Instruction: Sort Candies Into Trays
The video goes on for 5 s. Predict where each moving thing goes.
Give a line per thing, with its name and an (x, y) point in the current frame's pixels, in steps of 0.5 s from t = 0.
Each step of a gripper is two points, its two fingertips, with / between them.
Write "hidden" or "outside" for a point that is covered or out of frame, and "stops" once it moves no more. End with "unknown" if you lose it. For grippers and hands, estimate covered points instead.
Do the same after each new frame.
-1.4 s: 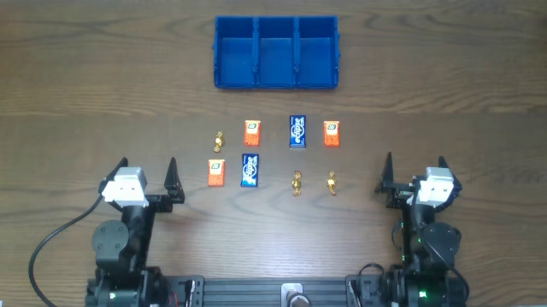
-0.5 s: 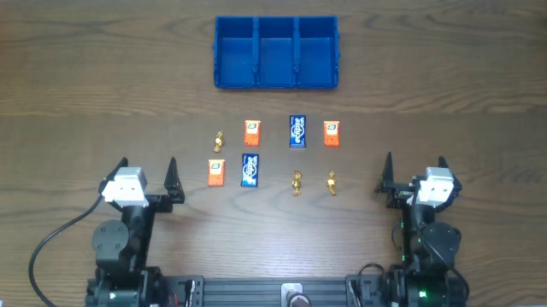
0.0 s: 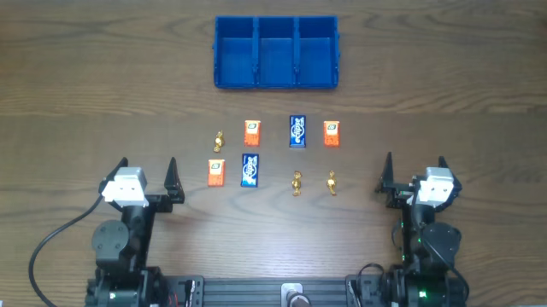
robot's left gripper: (132, 152)/(178, 157) (132, 152)/(178, 157) (131, 153)/(177, 157) (133, 137)/(182, 144) (195, 157)/(236, 157) (199, 176)/(238, 172) (203, 172)/(237, 170) (211, 171)/(230, 171) (222, 160)/(234, 160) (233, 20)/(249, 19) (238, 27)/(252, 26)

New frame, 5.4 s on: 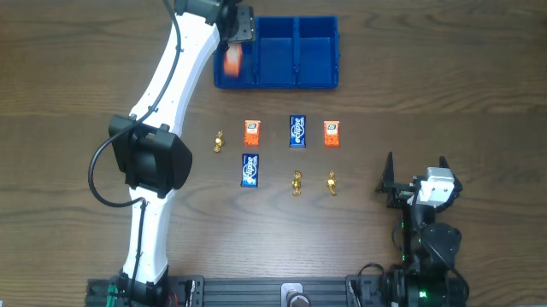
orange Tic Tac box: (252, 133) (252, 133) hidden hidden hidden hidden (242, 68) stops
robot's left gripper: (221, 24)/(255, 22) (249, 80)/(288, 80) (247, 132)/(277, 133) (255, 134)/(267, 134) (248, 53)/(261, 52) (233, 32)/(246, 31) (228, 40)/(255, 40) (270, 47)/(312, 51) (326, 126)/(364, 130) (337, 135)/(352, 136) (333, 101)/(347, 102)

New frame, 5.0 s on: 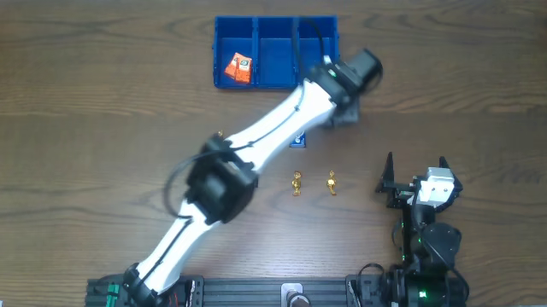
robot's left gripper: (333, 101)/(347, 102) (237, 26)/(252, 23) (233, 44)/(248, 44) (222, 45)/(255, 44) outside (100, 69)/(158, 70) (106, 140)/(157, 141) (120, 153)/(167, 154) stops
robot's right gripper: (392, 153)/(440, 157) (392, 153)/(440, 157) (392, 153)/(440, 157) (392, 153)/(440, 157) (392, 153)/(440, 157) (392, 153)/(440, 157) (392, 153)/(440, 157) (392, 153)/(440, 157) (392, 153)/(440, 157) (392, 153)/(440, 157) (386, 140)/(432, 141)

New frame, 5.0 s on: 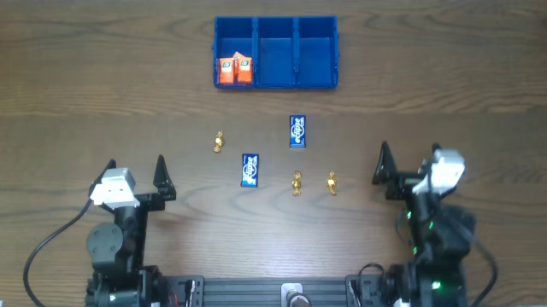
blue Eclipse gum pack: (250, 170) (250, 170) (250, 170) (250, 170) (250, 170) (252, 168) (256, 136) hidden hidden hidden (277, 66)
robot's right gripper: (386, 140)/(432, 141) (314, 103)/(357, 95) (238, 157)/(278, 148) (234, 173)/(271, 170) (242, 170)/(267, 169) (246, 168)/(258, 168) (246, 126)/(259, 126) (276, 21)/(289, 22) (270, 44)/(286, 44) (260, 53)/(301, 51) (281, 139)/(319, 140)

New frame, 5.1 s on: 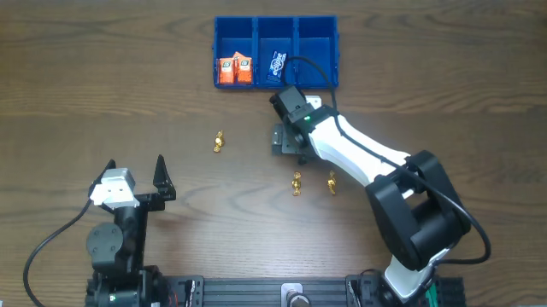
robot's right gripper: (284, 141)/(322, 143) (286, 136)/(319, 140) (297, 138)/(309, 139) (269, 73)/(283, 73) (264, 47)/(277, 46) (263, 48)/(286, 48) (245, 75)/(275, 71) (199, 128)/(229, 121) (208, 140)/(234, 137) (214, 144)/(232, 142) (219, 142)/(227, 141)

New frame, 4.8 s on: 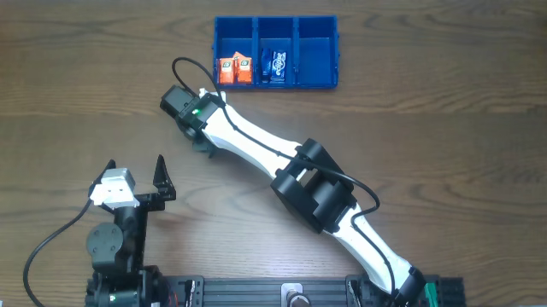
robot's right gripper: (217, 142)/(229, 140) (228, 142)/(234, 142) (292, 35)/(299, 36) (311, 46)/(327, 48) (293, 74)/(321, 75) (289, 180)/(316, 178) (288, 182)/(310, 181) (294, 183)/(299, 183) (295, 116)/(301, 116) (307, 46)/(313, 46) (304, 51)/(333, 51)

